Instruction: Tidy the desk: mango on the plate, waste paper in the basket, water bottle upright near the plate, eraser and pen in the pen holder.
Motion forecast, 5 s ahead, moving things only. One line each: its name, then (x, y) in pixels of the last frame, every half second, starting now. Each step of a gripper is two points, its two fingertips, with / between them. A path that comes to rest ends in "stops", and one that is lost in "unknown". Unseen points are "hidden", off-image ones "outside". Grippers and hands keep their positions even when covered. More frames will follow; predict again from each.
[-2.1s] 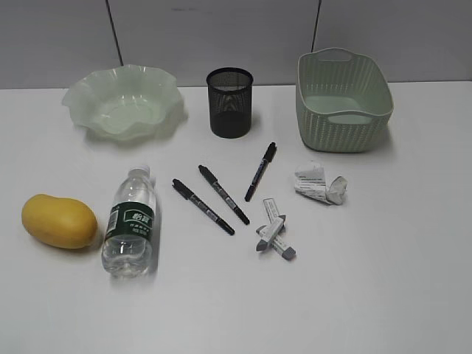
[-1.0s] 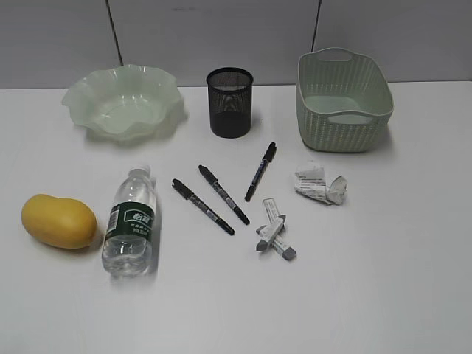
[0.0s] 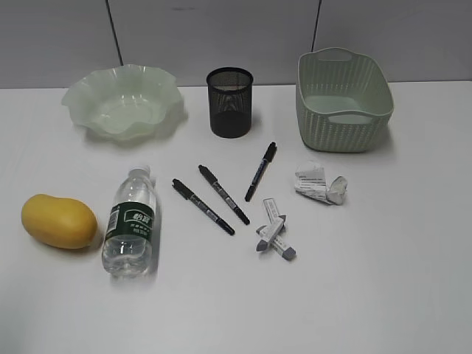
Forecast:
yellow mango: (59, 221) (59, 221) (59, 221) (59, 221) (61, 220) (66, 218) (69, 219) (71, 215) (70, 189) (63, 46) (84, 30)
robot's left gripper: outside outside (18, 159)/(6, 191) (33, 175)/(16, 211) (40, 194)/(20, 229) (51, 191)/(34, 227) (53, 204)/(39, 241) (54, 214)/(42, 248) (49, 192)/(42, 223) (32, 30)/(62, 51) (75, 35)/(107, 42)

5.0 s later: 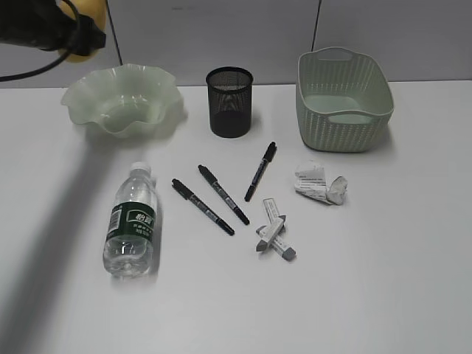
yellow mango: (81, 27) (115, 73) (125, 99) stops
robot's left gripper: (68, 34)/(101, 40) (111, 85)/(139, 92) (112, 80)/(142, 87) (112, 32)/(136, 53) (32, 65)/(64, 82) outside outside outside stops
robot's right gripper: outside outside outside outside outside outside (392, 116)/(421, 103) (316, 153)/(337, 140) (305, 167)/(325, 155) (301, 176)/(322, 165) (305, 179)/(324, 169)

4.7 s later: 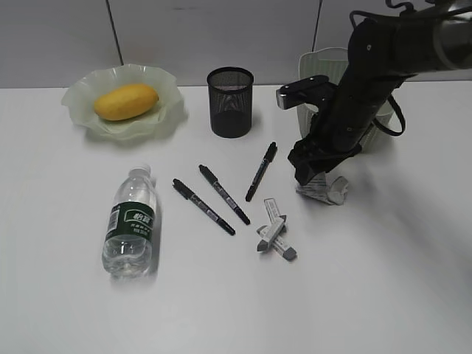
crumpled white paper: (322, 187) (321, 185) (328, 140) (338, 71) (348, 49) (335, 80) (319, 98) (317, 99) stops
robot's left gripper: outside outside outside outside outside outside outside outside outside outside outside/(10, 147)
robot's right gripper: (301, 180)/(322, 169) (308, 177)/(321, 170) (317, 146)/(318, 146) (331, 34)/(332, 34) (353, 40)/(354, 40) (335, 43)/(365, 36) outside (427, 23)/(469, 13) outside outside outside

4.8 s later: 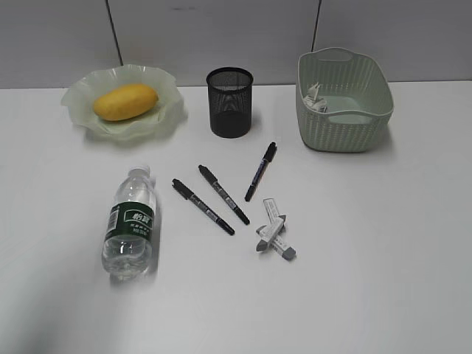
clear water bottle with green label: (131, 223) (131, 223) (131, 223) (131, 223) (135, 222) (131, 221) (96, 212) (58, 150) (27, 103) (18, 102) (20, 118)
robot's left gripper: outside (34, 135)/(76, 136) (86, 184)/(132, 190) (104, 190)/(154, 189) (115, 212)/(159, 209) (127, 203)/(159, 201) (90, 196)/(125, 200) (72, 112)/(109, 114) outside/(19, 91) outside/(9, 82) outside/(30, 92)

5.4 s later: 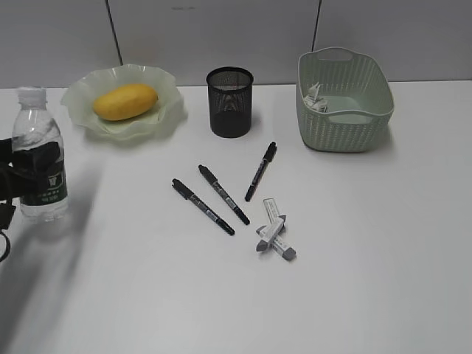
clear water bottle with green label: (40, 157) (58, 143) (64, 129) (68, 129) (67, 135) (65, 143) stops
robot's left gripper: (22, 145)/(53, 149) (42, 128)/(71, 133) (50, 120)/(78, 124) (55, 119)/(82, 122) (55, 127)/(86, 131) (44, 134)/(78, 139) outside/(34, 105) outside outside stops

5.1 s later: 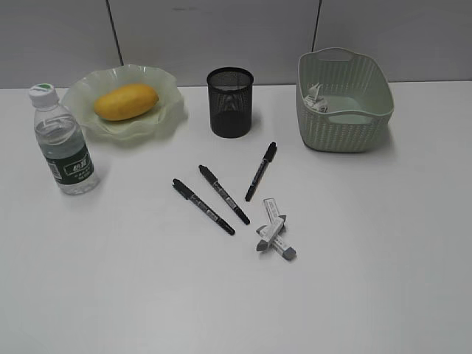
black marker pen: (204, 206) (204, 206) (204, 206) (204, 206) (204, 206) (204, 206) (204, 206) (204, 206) (204, 206) (201, 198) (179, 137)
robot's right gripper: outside outside (436, 39)/(471, 26) (216, 93)/(244, 79) (167, 161)/(191, 147) (168, 181)/(189, 168) (165, 185)/(183, 174) (167, 190)/(184, 180) (172, 189)/(186, 180) (175, 189)/(186, 182) (142, 78)/(148, 74)

